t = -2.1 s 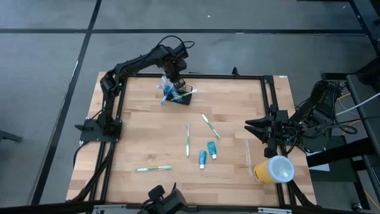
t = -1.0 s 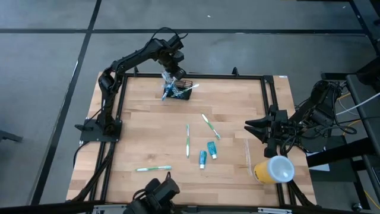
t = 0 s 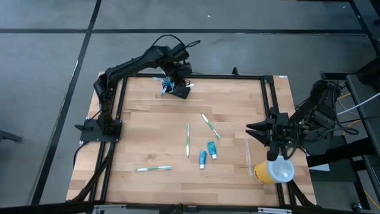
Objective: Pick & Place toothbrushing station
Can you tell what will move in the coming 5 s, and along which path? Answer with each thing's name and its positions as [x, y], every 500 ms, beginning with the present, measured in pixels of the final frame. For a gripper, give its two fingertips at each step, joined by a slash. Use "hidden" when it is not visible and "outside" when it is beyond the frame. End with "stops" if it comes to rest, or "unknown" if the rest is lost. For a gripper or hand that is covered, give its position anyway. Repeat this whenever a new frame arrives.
robot's left gripper: [185, 86]/[186, 90] [177, 92]/[178, 95] [170, 128]/[172, 129] [186, 131]/[189, 132] [184, 125]/[187, 126] [187, 128]/[190, 129] [194, 130]/[196, 131] [197, 127]/[199, 130] [200, 131]/[202, 133] [189, 121]/[192, 125] [184, 122]/[191, 125]
robot's right gripper: [246, 130]/[247, 126] [255, 138]/[255, 132] [255, 139]/[255, 134] [253, 142]/[253, 137] [252, 146]/[252, 142] [252, 146]/[252, 141] [252, 146]/[252, 142] [252, 146]/[252, 141] [252, 146]/[252, 142] [251, 150]/[251, 146] [251, 151]/[250, 146]

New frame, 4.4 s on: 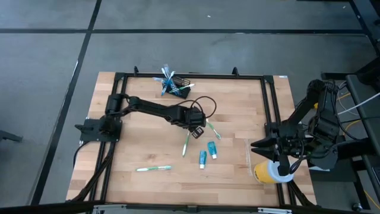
green and white toothbrush: [187, 140] [187, 140] [187, 140] [186, 136] [194, 117] [215, 83] stops
robot's left gripper: [191, 121]/[194, 124] [184, 122]/[191, 126] [186, 126]/[192, 129] [189, 130]/[190, 130] [195, 110]/[195, 111] [188, 72]/[188, 72] [187, 83]/[187, 83] [187, 106]/[188, 106] [178, 116]/[178, 116] [174, 120]/[174, 120] [172, 126]/[172, 127]
robot's right gripper: [252, 149]/[251, 145] [251, 150]/[250, 146] [252, 153]/[251, 148] [251, 153]/[251, 148] [251, 153]/[251, 148] [251, 152]/[251, 148] [251, 149]/[251, 144] [252, 136]/[253, 131] [249, 134]/[250, 129] [236, 136]/[237, 132] [231, 149]/[232, 146]

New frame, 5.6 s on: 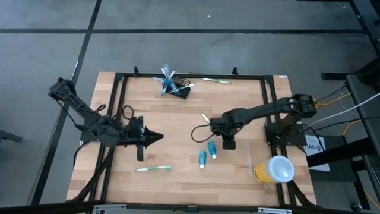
green and white toothbrush: [211, 127] hidden [214, 128] [216, 128] [221, 130] [221, 131] [221, 131] [223, 131] [227, 129] [226, 130] hidden
robot's left gripper: [164, 136]/[164, 136] [154, 140]/[154, 140] [152, 138]/[152, 138] [151, 139]/[151, 139] [151, 138]/[151, 138] [151, 137]/[151, 137] [155, 145]/[155, 145] [160, 152]/[160, 152] stops
robot's right gripper: [226, 138]/[226, 135] [217, 140]/[217, 137] [210, 129]/[211, 125] [226, 130]/[227, 126] [215, 150]/[216, 147] [211, 138]/[211, 134] [225, 146]/[222, 143] [220, 148]/[217, 146] [219, 148]/[216, 145] [220, 139]/[219, 136] [230, 134]/[229, 131]

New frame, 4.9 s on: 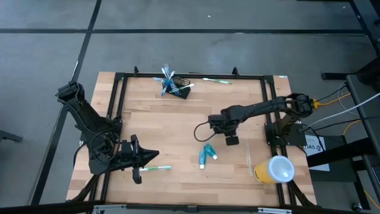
green and white toothbrush: hidden [226, 131] [226, 131] [225, 131] [225, 131] [224, 131] [224, 132] [224, 132] [223, 132] hidden [213, 136]
small blue toothpaste tube: [211, 151] [211, 151] [211, 151] [211, 151] [211, 151] [211, 151] [211, 151] [211, 151] [209, 151] [203, 153] [202, 153]
robot's right gripper: [228, 133]/[227, 129] [237, 137]/[237, 133] [241, 139]/[241, 136] [239, 138]/[239, 134] [238, 139]/[239, 136] [233, 146]/[234, 142] [231, 145]/[232, 142] [231, 140]/[232, 137] [230, 145]/[231, 141] [206, 148]/[207, 145] [207, 136]/[208, 133]

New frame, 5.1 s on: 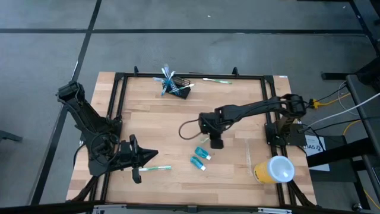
green and white toothbrush: [213, 136] hidden hidden hidden hidden [214, 123] [195, 93] [186, 78] [182, 69] stops
robot's left gripper: [158, 152]/[158, 152] [158, 152]/[158, 152] [158, 152]/[158, 152] [158, 152]/[158, 152] [158, 151]/[158, 151] [156, 145]/[156, 145] [150, 142]/[150, 142] [151, 144]/[151, 144] [157, 147]/[157, 147] stops
robot's right gripper: [210, 138]/[210, 134] [214, 143]/[212, 140] [211, 146]/[209, 142] [206, 145]/[205, 142] [206, 143]/[205, 142] [201, 134]/[201, 134] [182, 87]/[182, 87] [174, 67]/[174, 67] [179, 54]/[179, 54] stops

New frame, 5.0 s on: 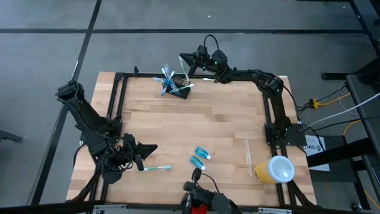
green and white toothbrush: [185, 70] [184, 75] [184, 78] stops
robot's right gripper: [180, 54]/[181, 53] [178, 59]/[179, 58] [182, 58]/[182, 57] [213, 79]/[214, 78] [213, 81]/[215, 78] [212, 82]/[214, 79] [213, 81]/[215, 78] [212, 83]/[213, 80] [209, 82]/[211, 79] stops

